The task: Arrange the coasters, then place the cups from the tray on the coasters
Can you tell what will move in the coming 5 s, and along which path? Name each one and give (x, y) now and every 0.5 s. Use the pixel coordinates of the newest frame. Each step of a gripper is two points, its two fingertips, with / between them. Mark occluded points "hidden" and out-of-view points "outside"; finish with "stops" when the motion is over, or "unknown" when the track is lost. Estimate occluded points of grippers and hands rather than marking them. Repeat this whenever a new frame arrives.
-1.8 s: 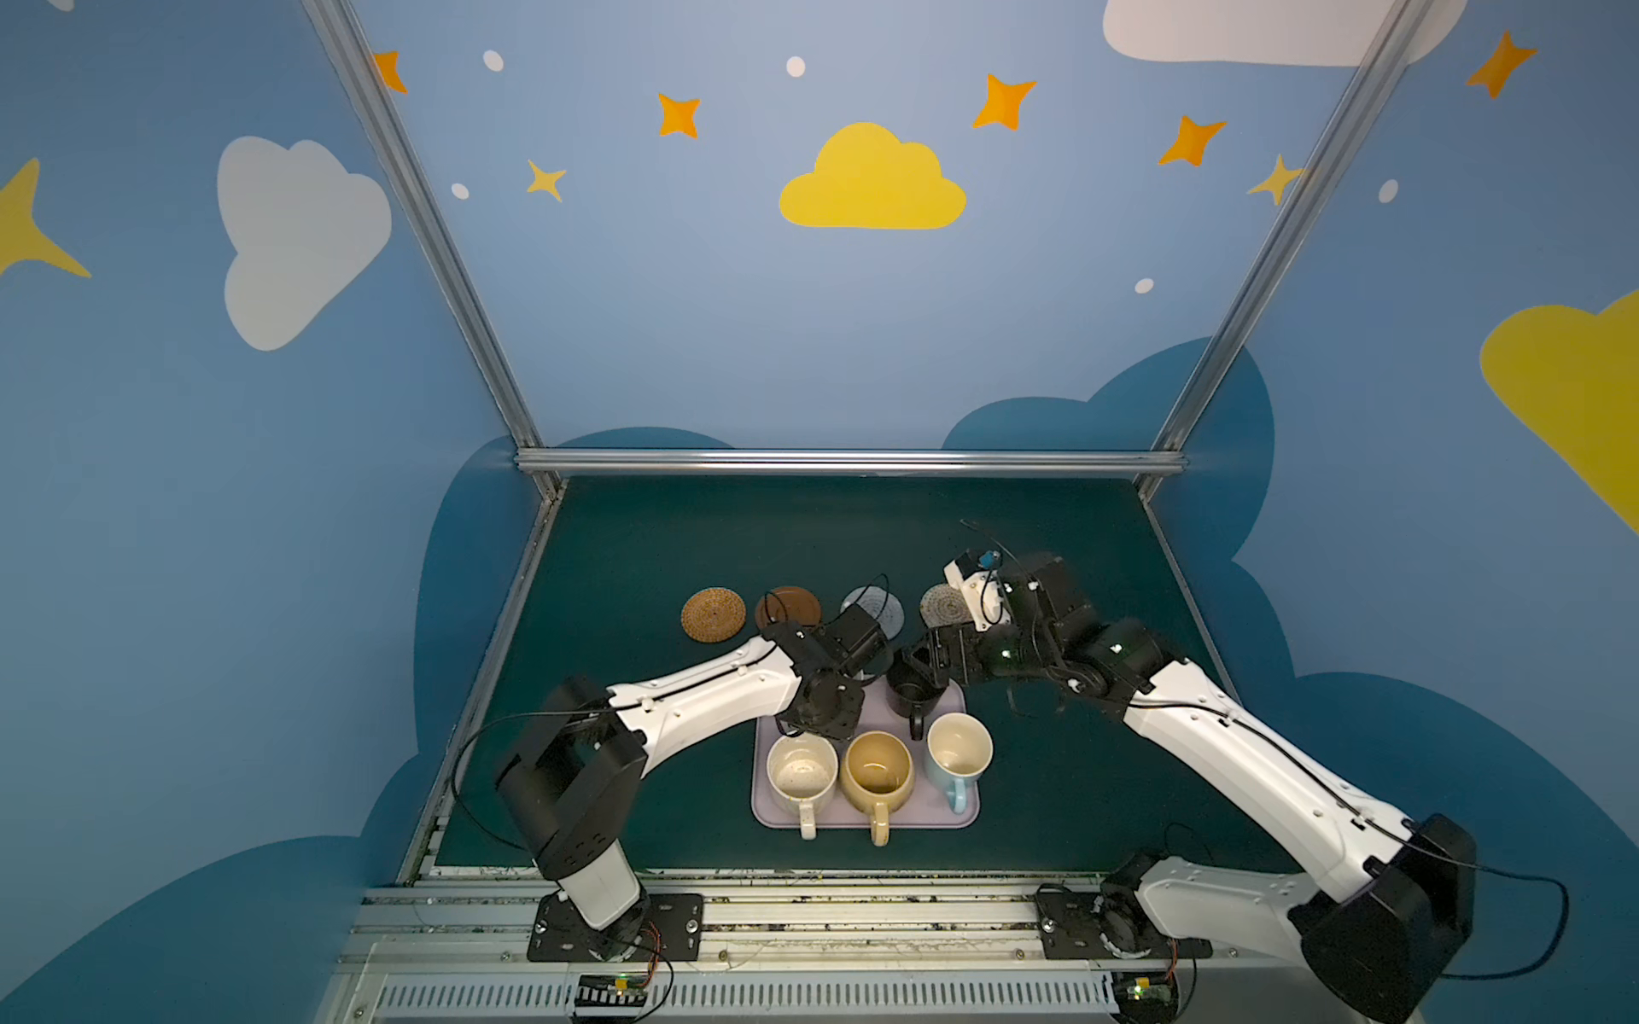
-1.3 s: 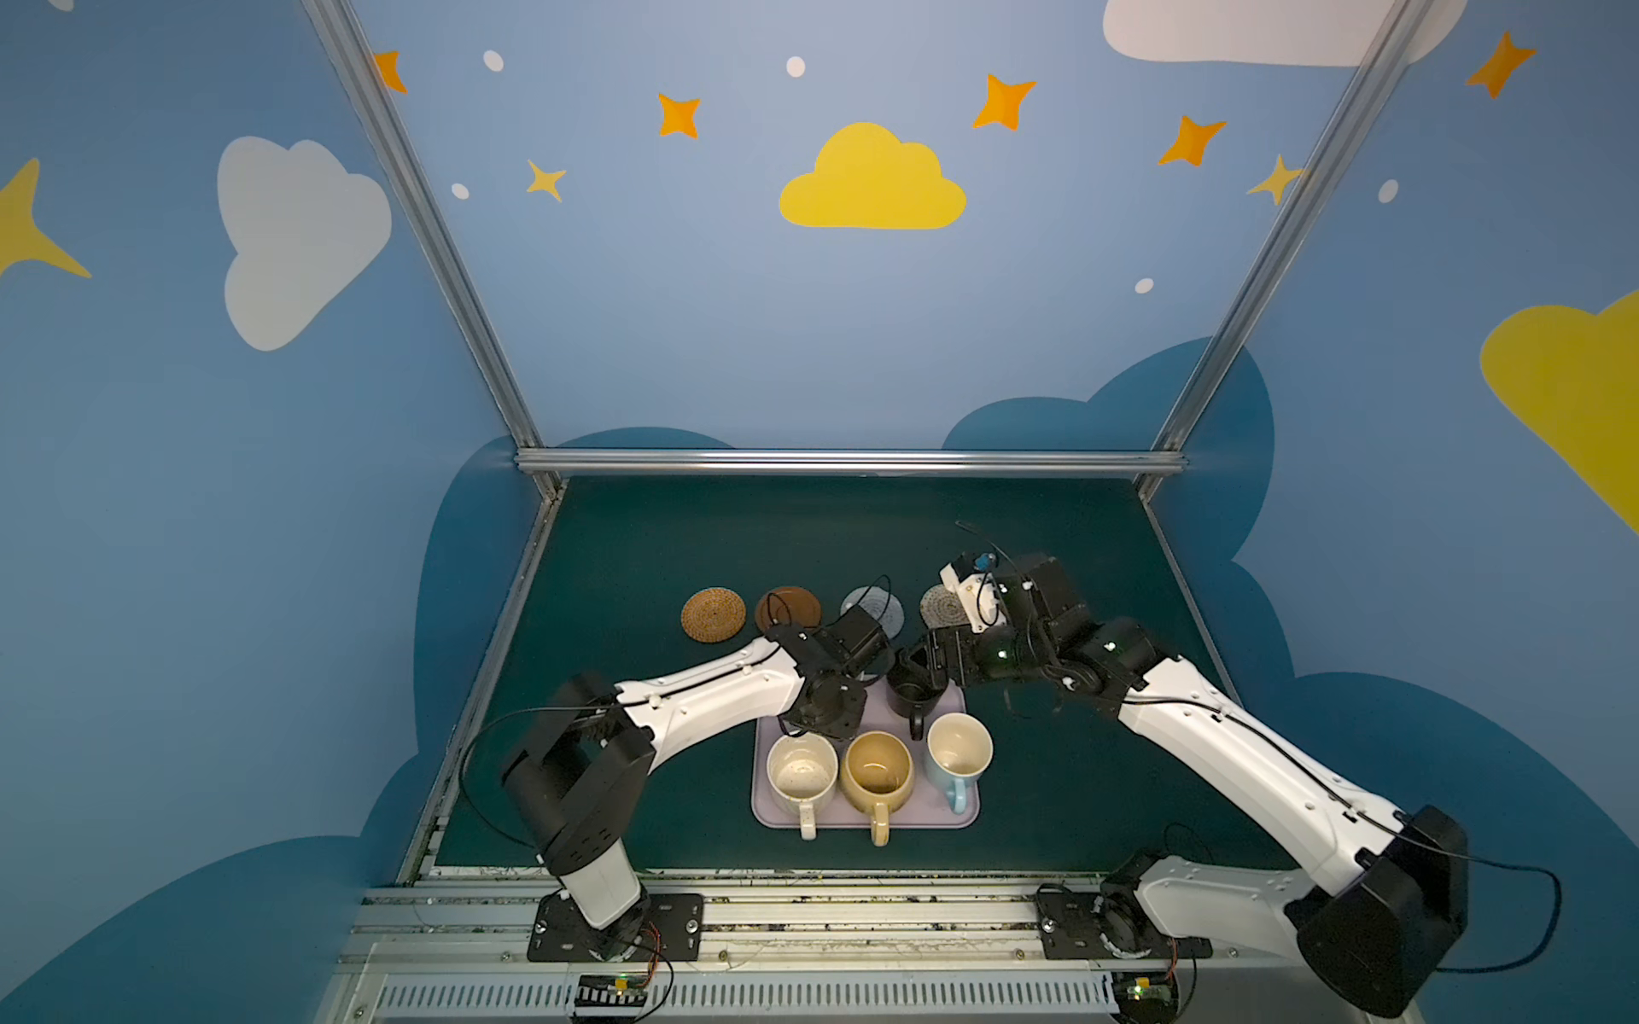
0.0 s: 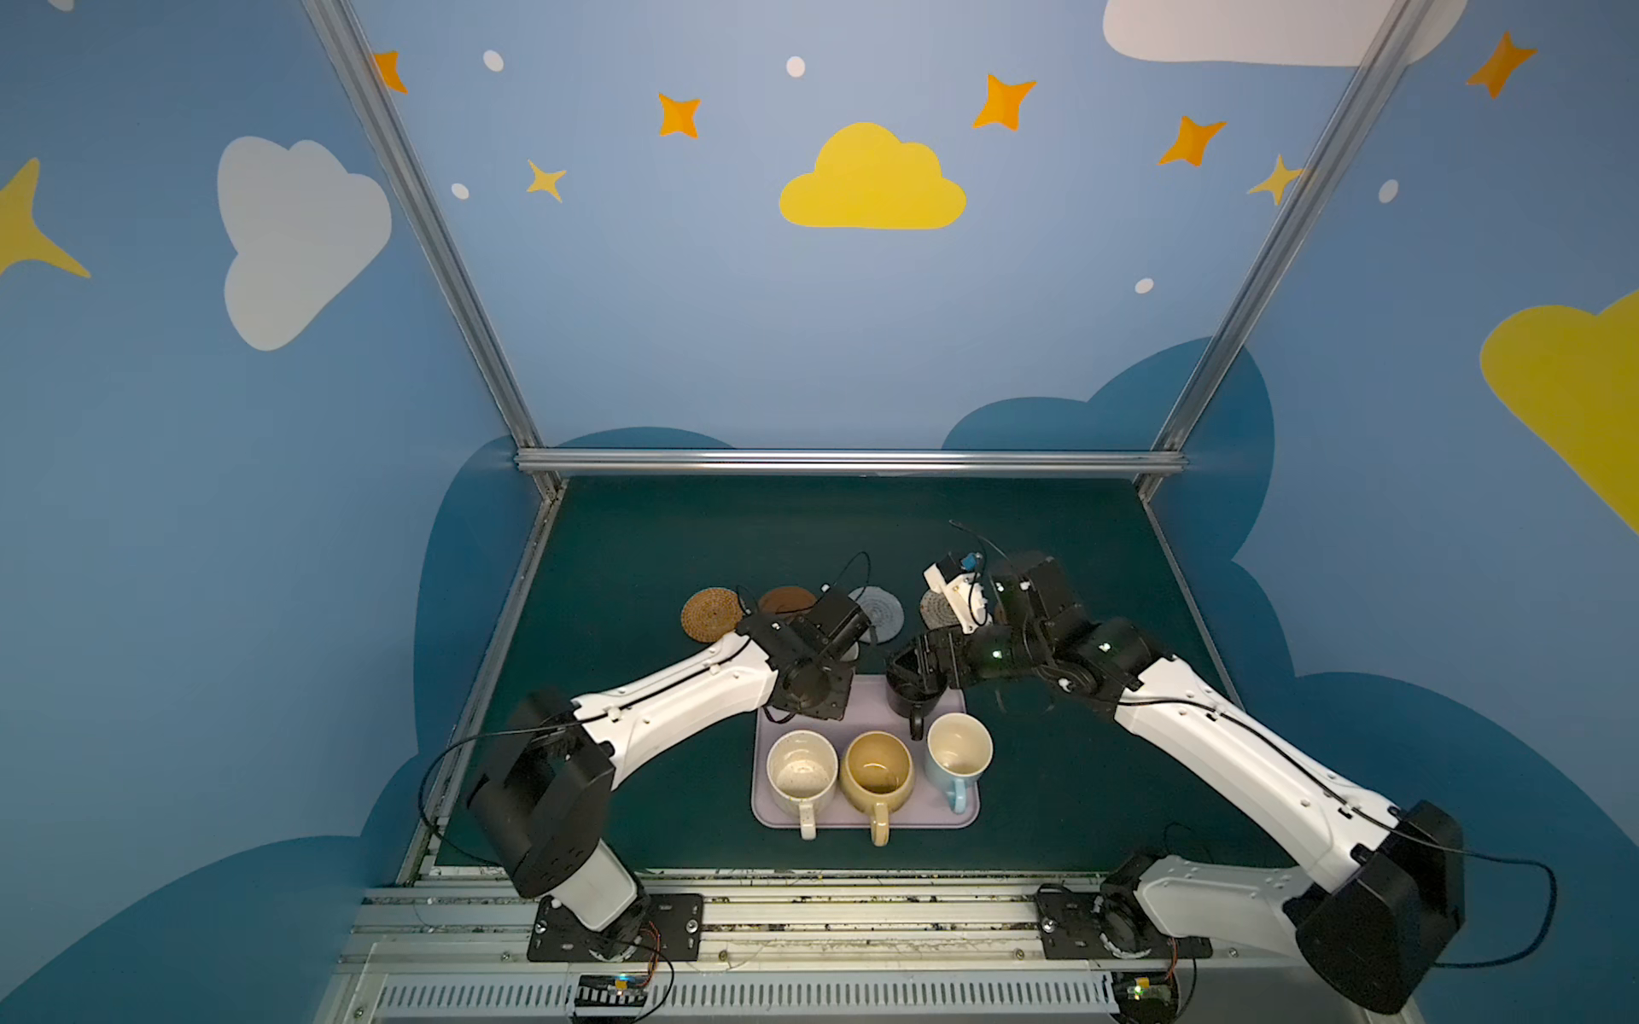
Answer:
lavender mug: hidden hidden (766, 579) (731, 565) (717, 569) (711, 582) (709, 587) stops
left gripper: (809, 701)/(825, 704) (782, 666)/(798, 668) (755, 630)/(771, 632) (722, 615)/(737, 618) (709, 612)/(725, 614) (704, 617)/(720, 620) (704, 620)/(720, 623) (704, 623)/(720, 626) (703, 626)/(723, 627) (708, 622)/(728, 614) (741, 602)/(742, 564)
right gripper: (912, 676)/(907, 645) (876, 660)/(868, 631) (840, 645)/(830, 617) (797, 634)/(784, 609) (777, 624)/(764, 602) (768, 622)/(755, 602) (768, 622)/(755, 604) (768, 622)/(755, 604) (768, 622)/(755, 604) (773, 621)/(760, 602) (804, 622)/(791, 595)

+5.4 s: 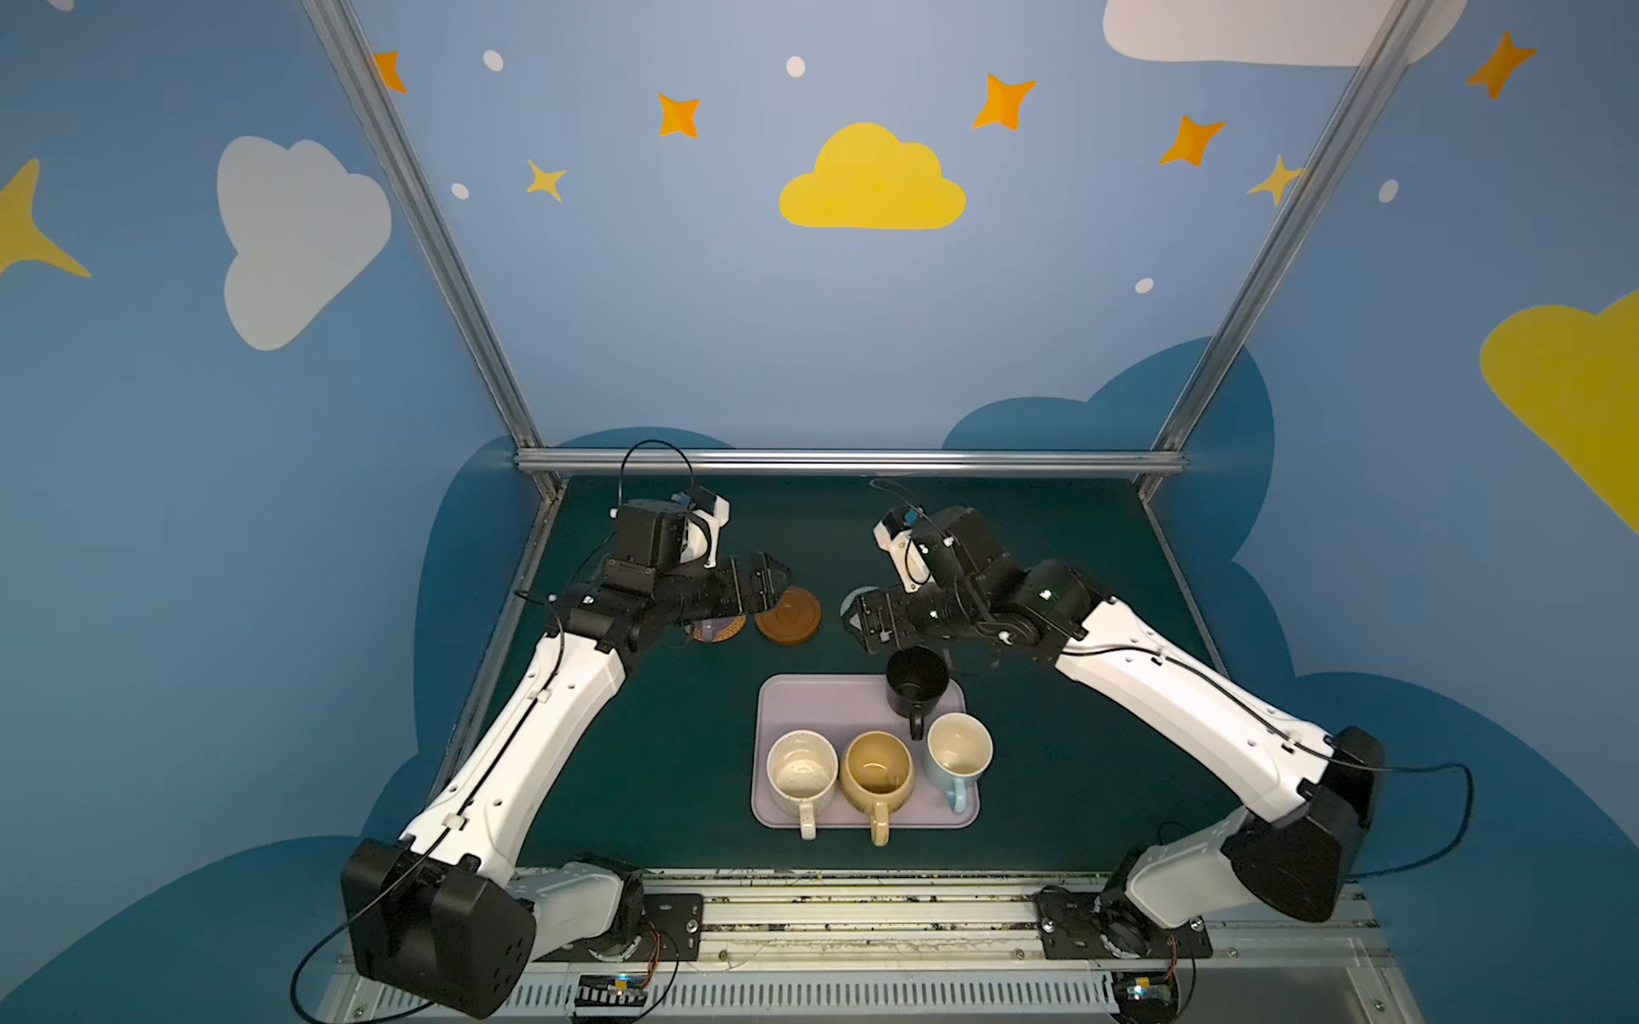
black mug: (917, 684) (917, 684) (917, 684) (916, 682) (914, 678) (912, 675) (910, 671) (905, 645) (896, 596) (871, 556) (835, 545)
left gripper: (776, 604)/(789, 568) (818, 655)/(834, 627) (832, 685)/(851, 660) (836, 690)/(857, 669) (837, 691)/(860, 676) (836, 692)/(859, 676) (835, 694)/(858, 676) (821, 684)/(845, 662) (792, 658)/(817, 629) (766, 617)/(786, 589) (742, 608)/(760, 579)
right gripper: (855, 643)/(843, 612) (896, 699)/(891, 665) (908, 719)/(917, 700) (910, 718)/(925, 713) (912, 717)/(927, 714) (911, 714)/(926, 712) (909, 712)/(925, 710) (908, 696)/(923, 693) (900, 656)/(916, 653) (871, 620)/(886, 617) (834, 603)/(849, 601)

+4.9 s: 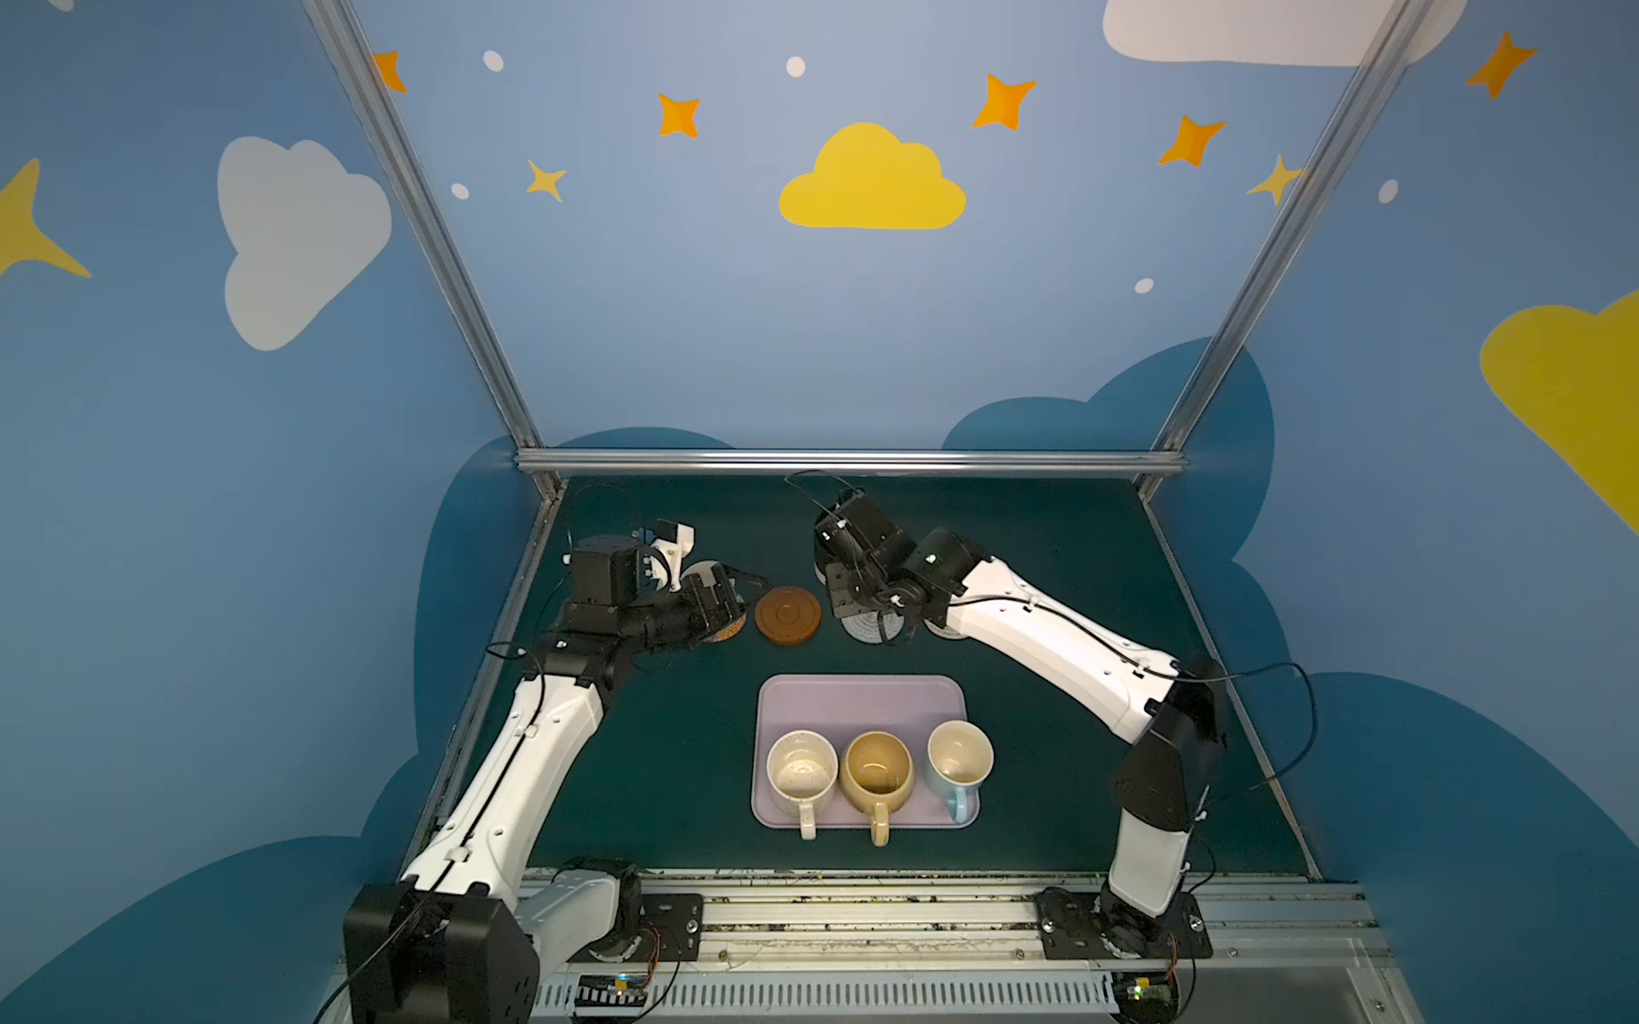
black mug: (843, 545) (812, 543) (788, 552) (783, 563) (779, 573) (778, 579) stops
left gripper: (748, 609)/(766, 581) (728, 603)/(746, 573) (719, 602)/(740, 574) stops
right gripper: (843, 604)/(858, 602) (810, 600)/(825, 598) (786, 605)/(801, 603) (783, 613)/(798, 611) (779, 620)/(795, 618) (778, 625)/(794, 622) stops

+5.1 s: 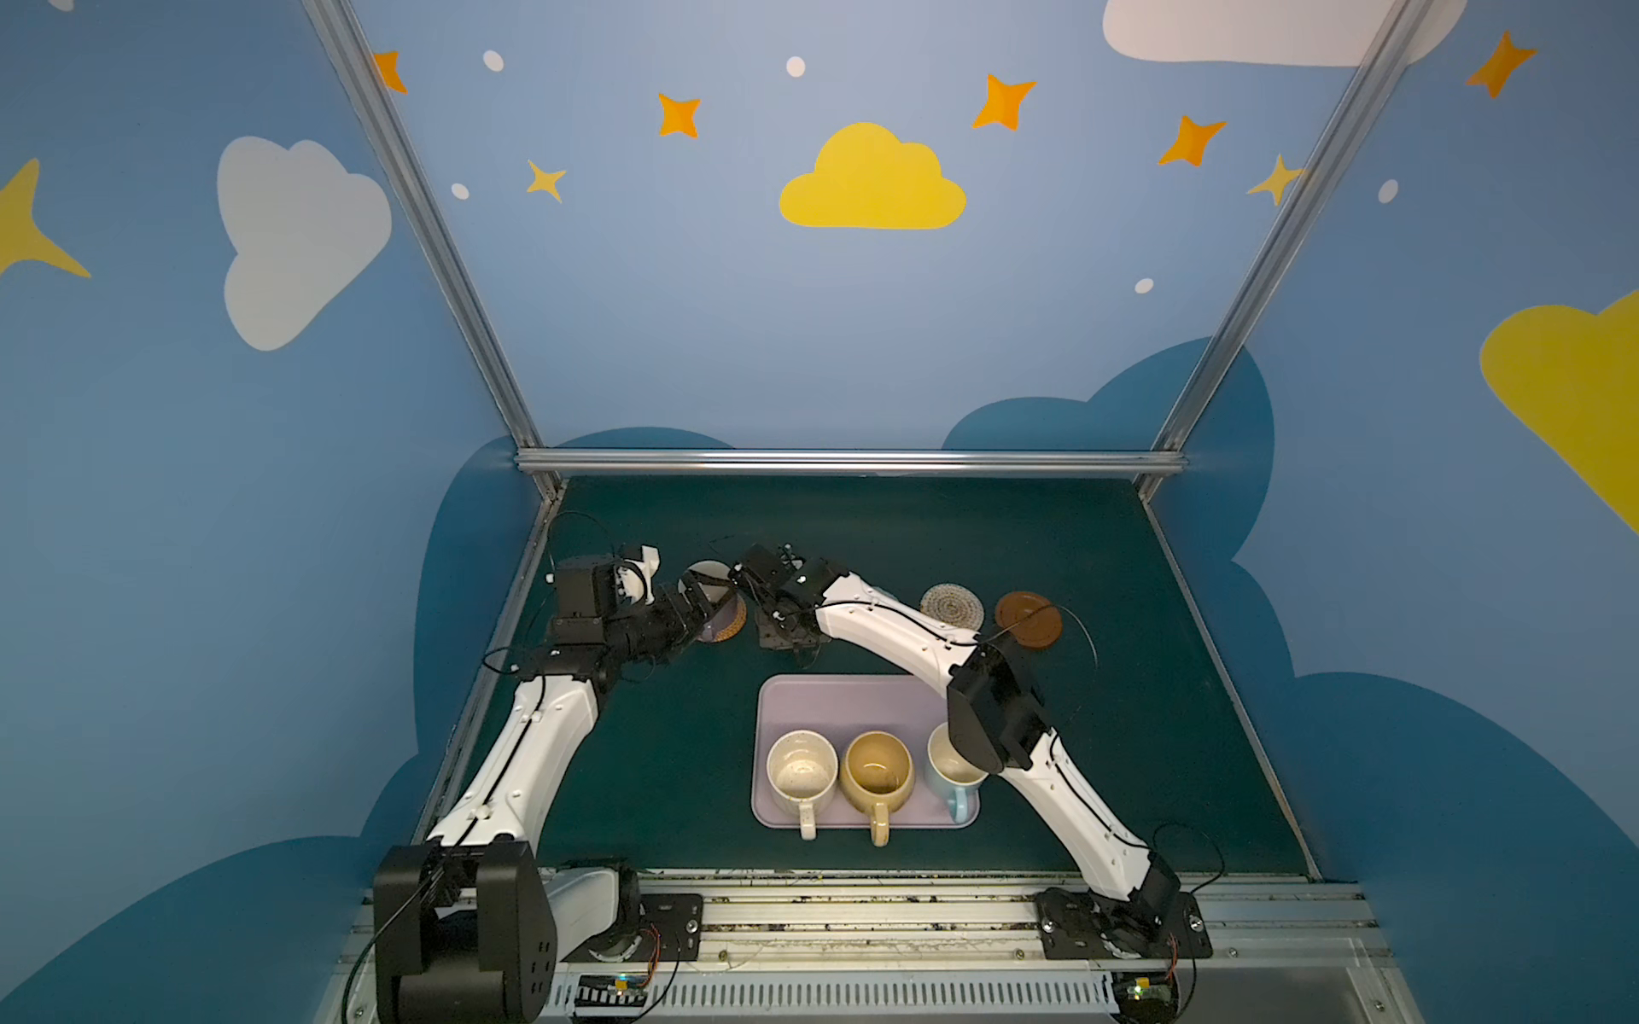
left gripper: (714, 612)/(735, 589) (719, 620)/(739, 597) (748, 667)/(765, 638) (786, 730)/(797, 695) (812, 781)/(816, 739) (809, 824)/(819, 786) (801, 828)/(822, 813) (797, 823)/(818, 819) (796, 818)/(814, 817) (796, 812)/(811, 812) (793, 802)/(808, 803)
right gripper: (771, 637)/(802, 635) (771, 644)/(808, 643) (787, 639)/(799, 612) (828, 662)/(827, 621) (854, 676)/(849, 633) (866, 697)/(853, 657) (874, 703)/(859, 667) (892, 706)/(873, 668) (896, 727)/(868, 694) (896, 747)/(860, 719) (895, 746)/(859, 716)

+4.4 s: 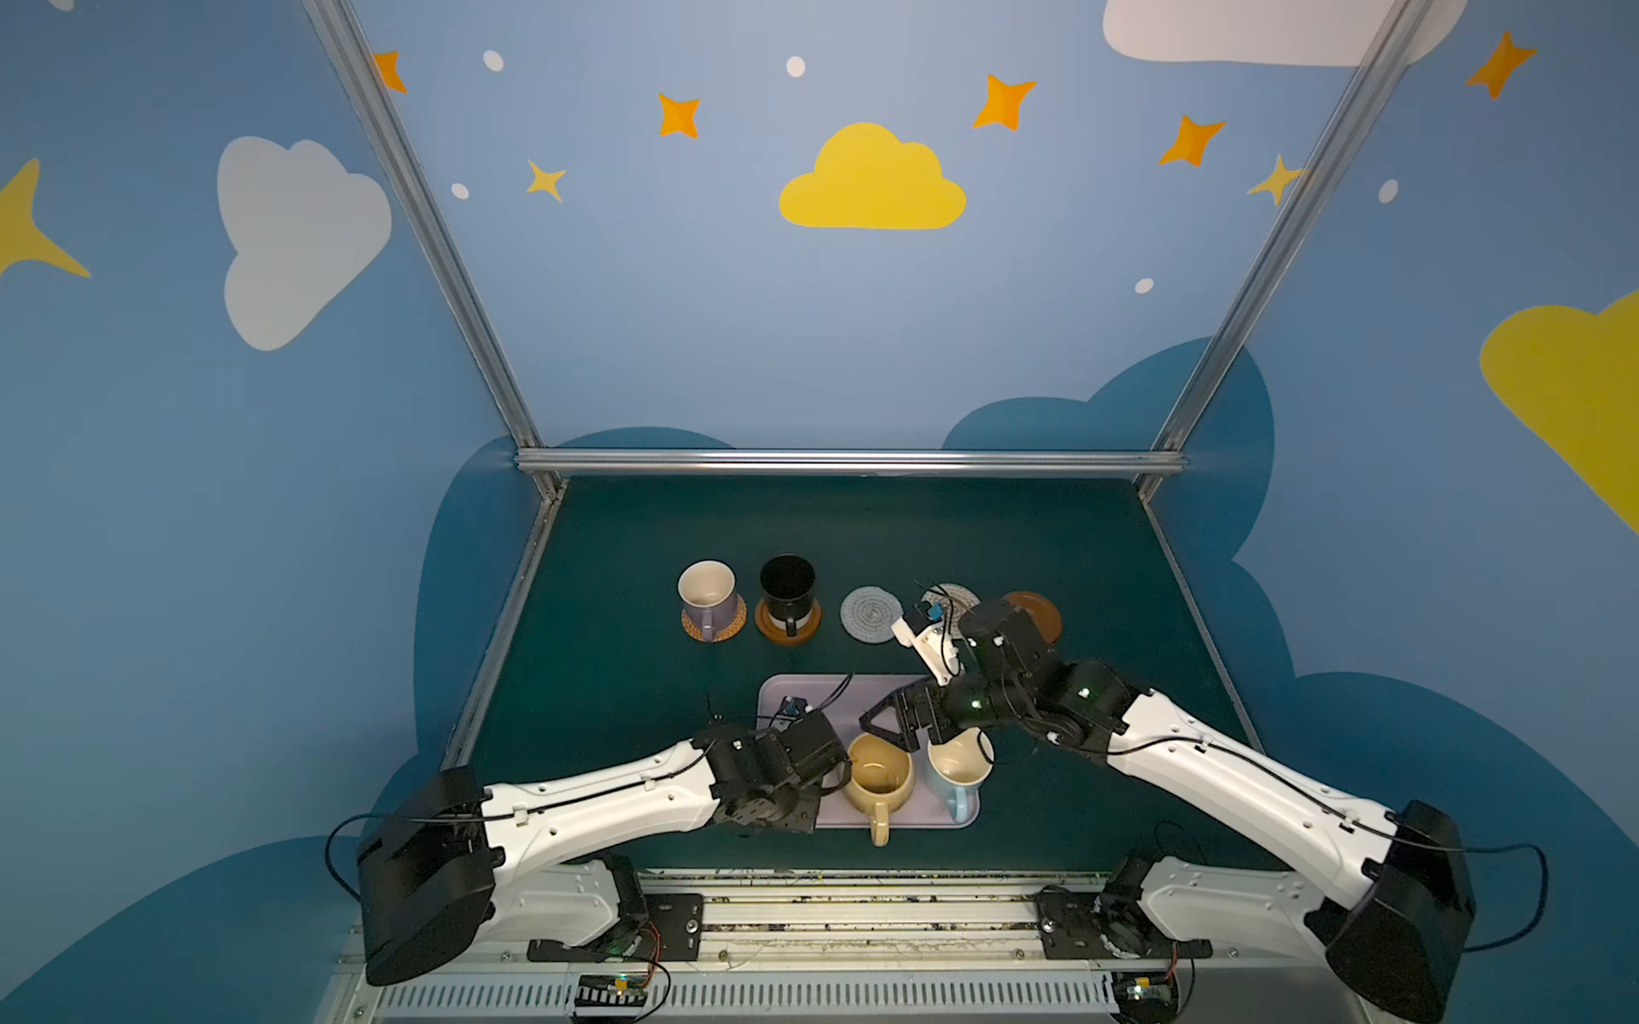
white mug: (802, 763) (799, 748) (795, 734) (797, 705) (823, 657) (853, 610) hidden hidden hidden hidden hidden
left gripper: (796, 814)/(812, 814) (793, 804)/(809, 805) (790, 793)/(806, 795) (793, 768)/(809, 771) (816, 719)/(832, 722) (843, 674)/(859, 676) (862, 642)/(877, 645) stops
right gripper: (896, 748)/(860, 719) (895, 746)/(859, 716) (894, 745)/(858, 713) (897, 739)/(866, 703) (916, 708)/(892, 670) (934, 678)/(915, 639) (939, 669)/(926, 630) stops

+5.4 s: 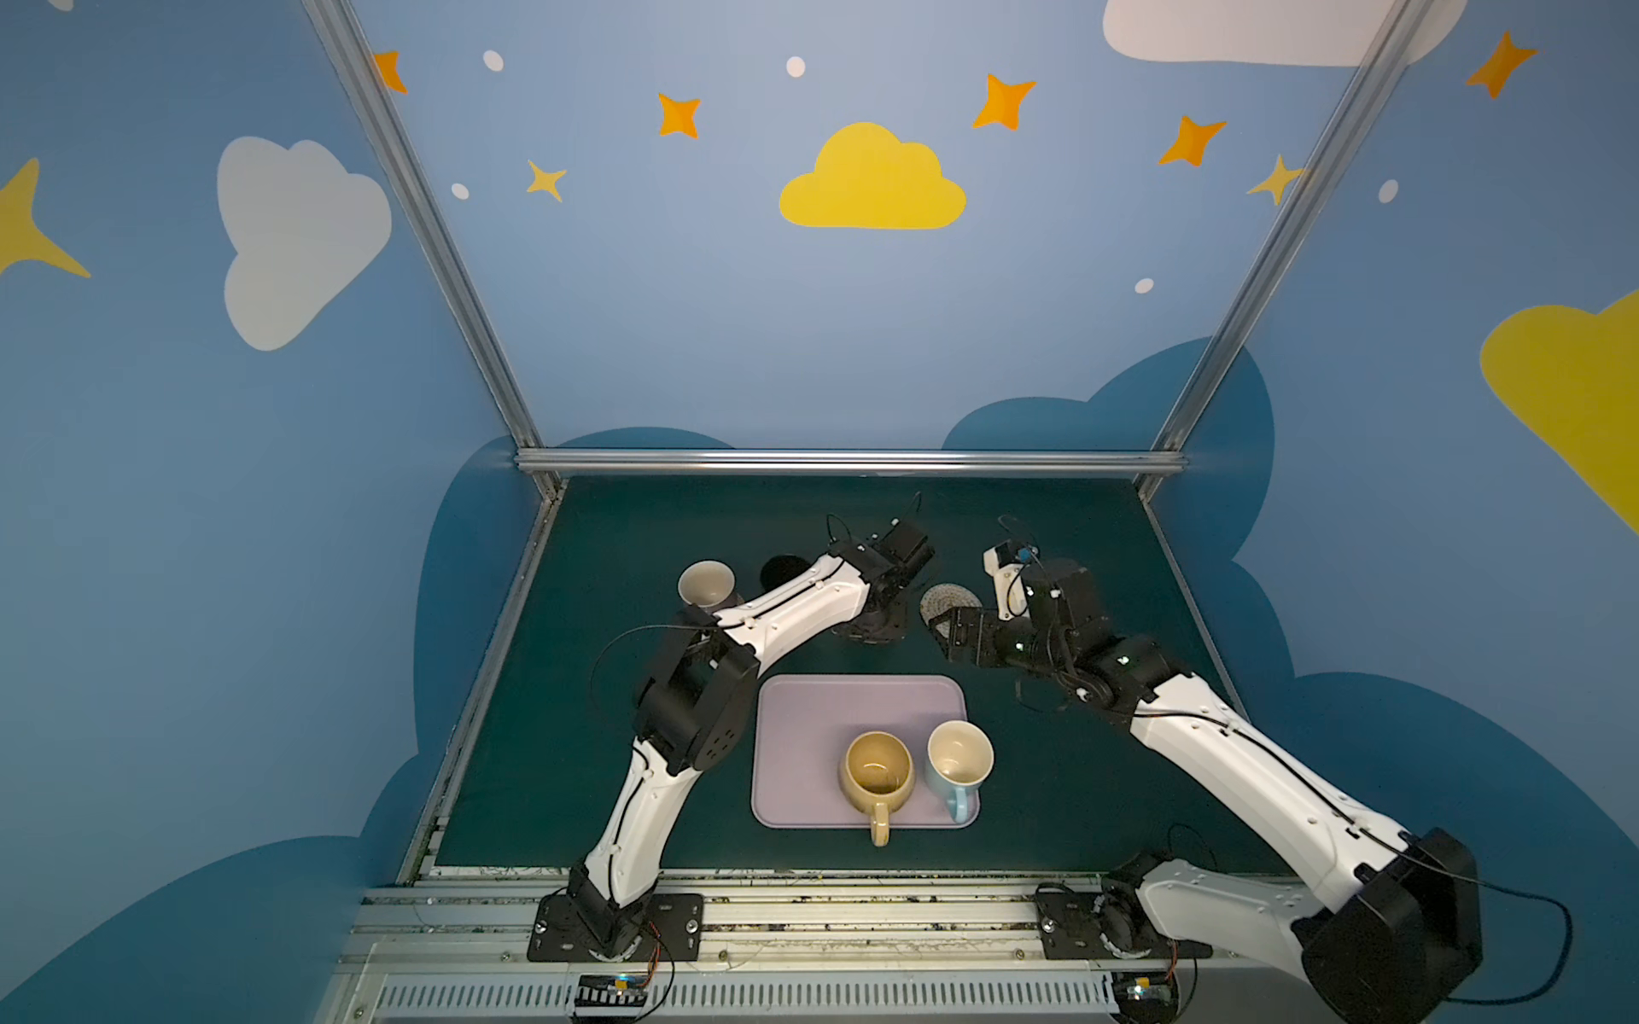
tan mug: (878, 776) (878, 776) (878, 776) (878, 776) (878, 776) (878, 776) (878, 776) (878, 776) (871, 761) (866, 752) (860, 742)
left gripper: (866, 632)/(886, 635) (859, 632)/(892, 635) (860, 620)/(906, 618) (875, 637)/(891, 604) (855, 684)/(870, 653) (829, 721)/(851, 699) (811, 737)/(834, 717) (796, 748)/(822, 730) (787, 755)/(812, 734) (783, 766)/(811, 746) (779, 778)/(809, 758)
right gripper: (945, 658)/(932, 620) (945, 658)/(932, 620) (953, 666)/(938, 628) (937, 740)/(913, 701) (916, 800)/(895, 763) (898, 836)/(879, 806) (889, 841)/(869, 824) (889, 837)/(871, 832) (884, 820)/(868, 820) (877, 812)/(862, 813) (871, 804)/(855, 806)

